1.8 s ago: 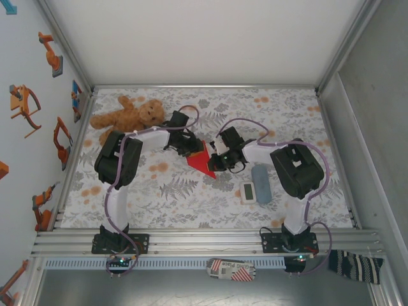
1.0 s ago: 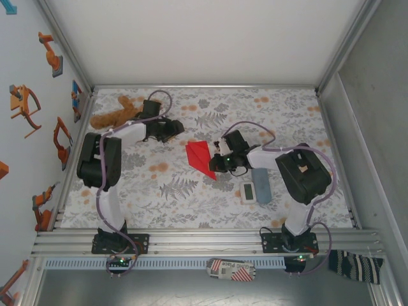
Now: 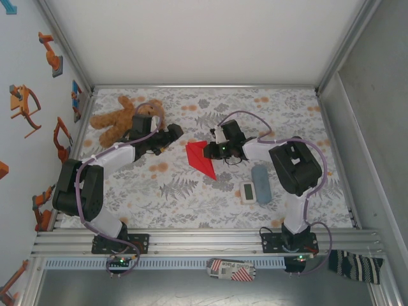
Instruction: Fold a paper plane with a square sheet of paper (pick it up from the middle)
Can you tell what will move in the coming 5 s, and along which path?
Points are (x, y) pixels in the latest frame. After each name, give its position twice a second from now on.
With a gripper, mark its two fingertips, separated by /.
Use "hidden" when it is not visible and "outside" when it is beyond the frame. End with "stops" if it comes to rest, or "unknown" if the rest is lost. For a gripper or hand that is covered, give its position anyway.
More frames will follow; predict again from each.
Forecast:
red folded paper: (200, 157) (199, 141) (198, 124) (198, 112) (201, 109) (201, 109) (194, 116) (171, 130) (171, 138) (179, 141) (181, 145)
robot's left gripper: (169, 144)/(182, 134) (176, 135)/(188, 127) (192, 124)/(198, 120) (200, 122)/(202, 120) (203, 120)/(204, 119) (203, 119)/(204, 119) (195, 124)/(196, 124) (173, 137)/(175, 138) (171, 145)/(172, 146) (175, 148)/(179, 151) (185, 153)/(197, 157)
robot's right gripper: (203, 154)/(204, 154) (206, 130)/(206, 130) (205, 114)/(205, 114) (207, 106)/(207, 106) (206, 105)/(206, 105) (208, 105)/(208, 106) (219, 112)/(221, 116) (239, 119)/(245, 122) (244, 125)/(252, 128) stops

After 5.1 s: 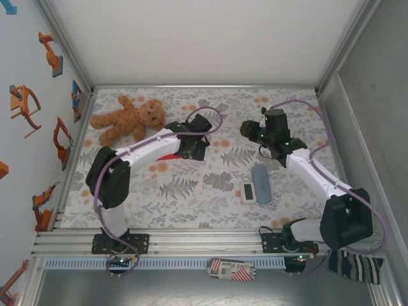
red folded paper: (180, 146) (179, 145) (179, 145) (199, 148) (207, 149) (207, 149) (207, 149) (207, 149) (207, 148) (207, 148) (210, 147)
robot's left gripper: (184, 151)/(199, 155) (165, 147)/(181, 145) (167, 150)/(181, 148) (191, 156)/(200, 153) (196, 159)/(200, 157) (197, 158)/(200, 157) (197, 158)/(199, 157) (197, 158)/(199, 156) (196, 158)/(199, 156) (193, 156)/(198, 151) (199, 150)/(208, 153)
robot's right gripper: (243, 126)/(251, 130) (238, 129)/(246, 133) (236, 132)/(244, 135) (226, 142)/(231, 147) (217, 156)/(221, 161) (214, 157)/(218, 161) (214, 154)/(218, 158) (213, 153)/(218, 157) (210, 151)/(212, 153) (212, 151)/(212, 151) (217, 146)/(217, 146)

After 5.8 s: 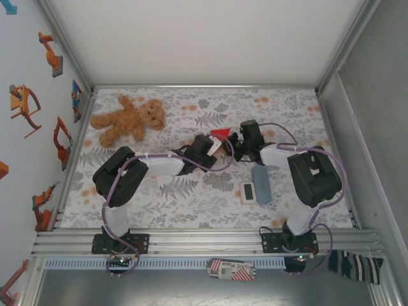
red folded paper: (215, 145) (216, 146) (217, 147) (220, 150) (221, 152) stops
robot's left gripper: (206, 152)/(213, 159) (209, 153)/(213, 158) (210, 156)/(213, 159) (212, 161)/(215, 163) stops
robot's right gripper: (219, 146)/(219, 146) (219, 147)/(219, 147) (221, 146)/(226, 153) (233, 141)/(240, 151) (237, 144)/(244, 153) (236, 148)/(244, 155) (227, 154)/(235, 158) (221, 151)/(230, 156) stops

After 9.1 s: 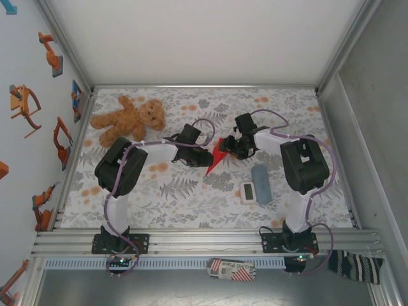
robot's right gripper: (221, 152)/(230, 157) (223, 154)/(231, 157) (224, 155)/(231, 158) (223, 155)/(231, 158) (223, 155)/(231, 158) (223, 155)/(231, 158) (223, 152)/(230, 155) (227, 148)/(229, 149) (217, 154)/(218, 154) stops

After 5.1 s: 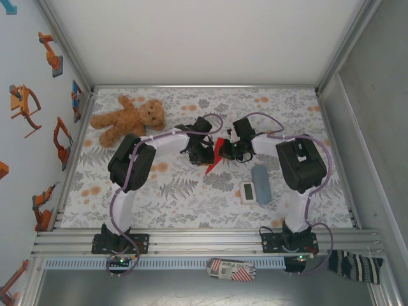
robot's left gripper: (209, 165)/(212, 165) (199, 159)/(205, 159) (215, 156)/(216, 155) (216, 160)/(217, 159) (215, 164)/(216, 163) (213, 166)/(214, 166) (209, 171)/(210, 171) (202, 177)/(204, 177) (211, 165)/(211, 165) stops

